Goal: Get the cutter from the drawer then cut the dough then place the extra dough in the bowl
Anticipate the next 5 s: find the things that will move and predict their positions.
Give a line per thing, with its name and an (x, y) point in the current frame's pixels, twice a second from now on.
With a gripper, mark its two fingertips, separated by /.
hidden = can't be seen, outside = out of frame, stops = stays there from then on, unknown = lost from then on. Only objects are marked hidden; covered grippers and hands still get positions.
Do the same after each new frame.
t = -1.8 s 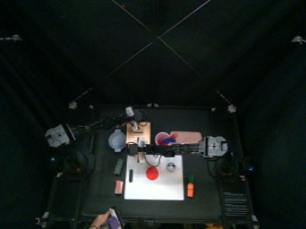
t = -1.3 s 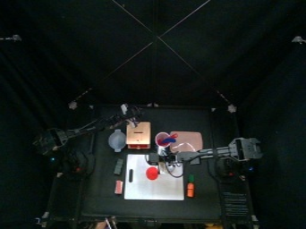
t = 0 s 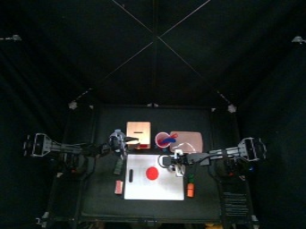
round metal cutter: (171, 167) (171, 167) (162, 169) (155, 172) (154, 172) stops
left gripper: (139, 139)/(139, 140) (138, 140)/(138, 141) (140, 144)/(140, 146) (140, 145)/(140, 146) (140, 145)/(140, 147) (140, 145)/(140, 147) (140, 145)/(140, 147) (140, 148)/(140, 150) (139, 161)/(139, 163) (148, 171)/(147, 177) (147, 169)/(146, 176)
right gripper: (172, 162)/(172, 171) (171, 165)/(172, 168) (162, 167)/(163, 171) (154, 170)/(155, 173) (154, 170)/(154, 173) (153, 170)/(153, 174) (152, 170)/(153, 174) (152, 169)/(153, 174) (154, 167)/(155, 175) stops

